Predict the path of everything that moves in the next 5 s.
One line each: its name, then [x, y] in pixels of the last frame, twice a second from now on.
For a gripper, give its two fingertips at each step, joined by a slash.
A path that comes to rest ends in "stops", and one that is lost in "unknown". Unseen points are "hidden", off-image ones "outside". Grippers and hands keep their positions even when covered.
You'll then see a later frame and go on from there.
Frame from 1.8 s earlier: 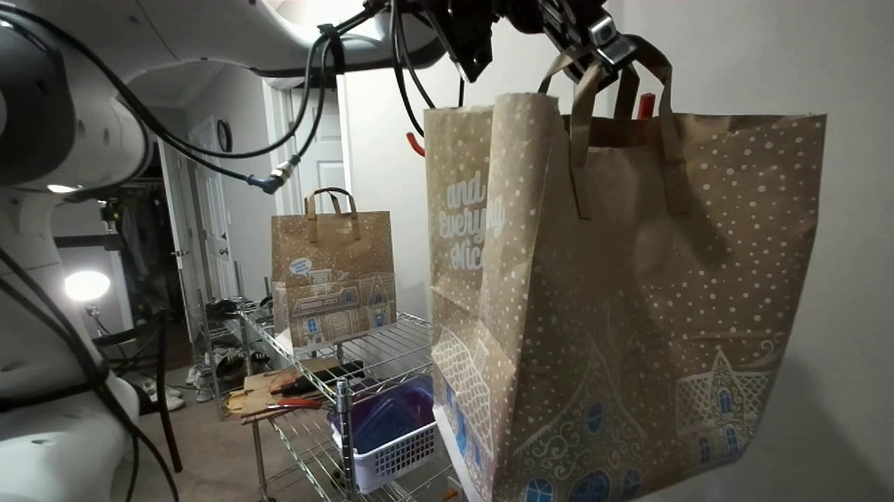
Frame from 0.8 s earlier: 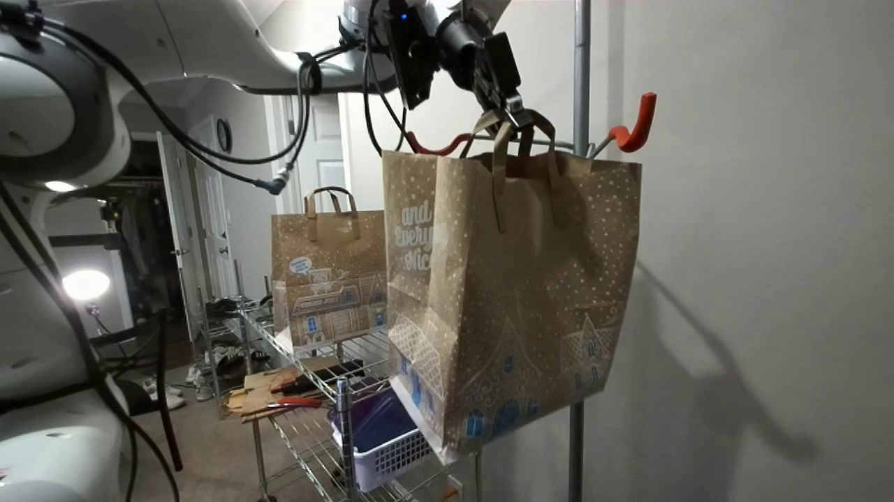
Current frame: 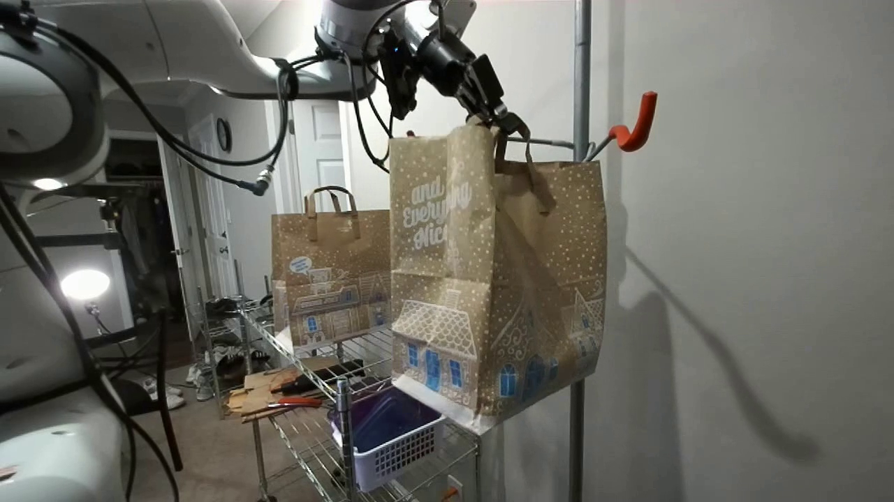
brown paper bag with white dots and lettering: [493, 276] [477, 258] [466, 257] [458, 250] [411, 273] [364, 296] [327, 297] [312, 290] [321, 283] [344, 282] [367, 282]
gripper: [515, 131]/[515, 133] [504, 125]/[504, 127] [490, 123]/[490, 124] [489, 124]/[489, 125] [453, 131]/[453, 133] [374, 169]/[375, 170] [336, 182]/[337, 183] [329, 182]/[330, 182] [335, 182]/[335, 182] [364, 184]/[364, 184] [382, 187]/[382, 187]

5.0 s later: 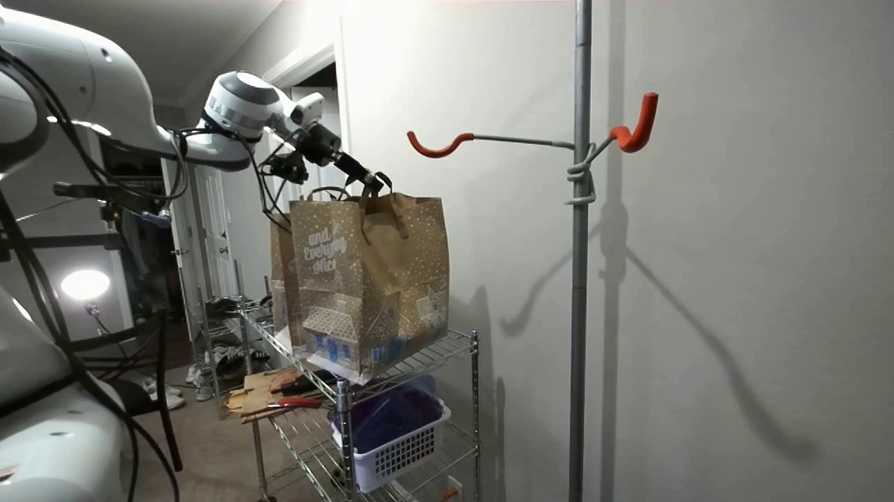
gripper: [382, 187]/[382, 187] [380, 191]/[380, 191] [369, 193]/[373, 194] [360, 191]/[367, 194] [365, 210]/[369, 214] [360, 221]/[355, 225] [354, 207]/[341, 212] [344, 203]/[325, 207] [345, 209]/[324, 214] [334, 208]/[312, 213] [320, 186]/[297, 196]

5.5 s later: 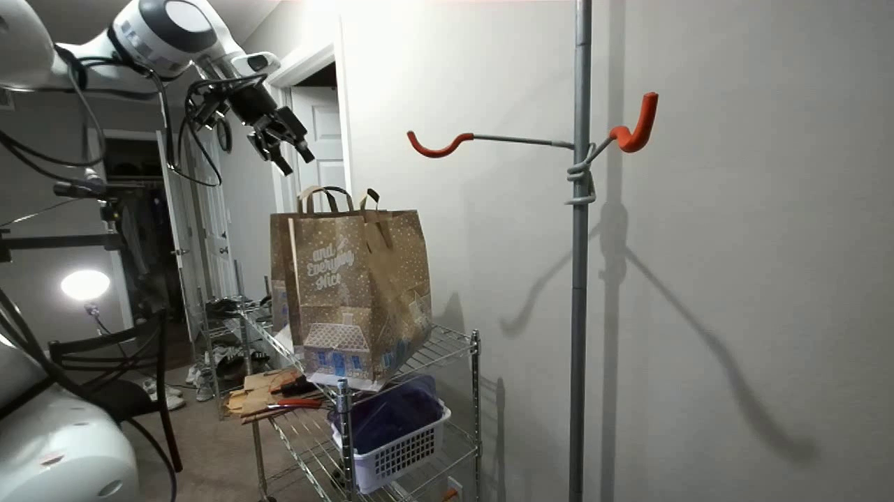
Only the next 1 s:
gripper: [310, 160]/[291, 172] [308, 115]/[300, 129] [328, 132]/[332, 143]

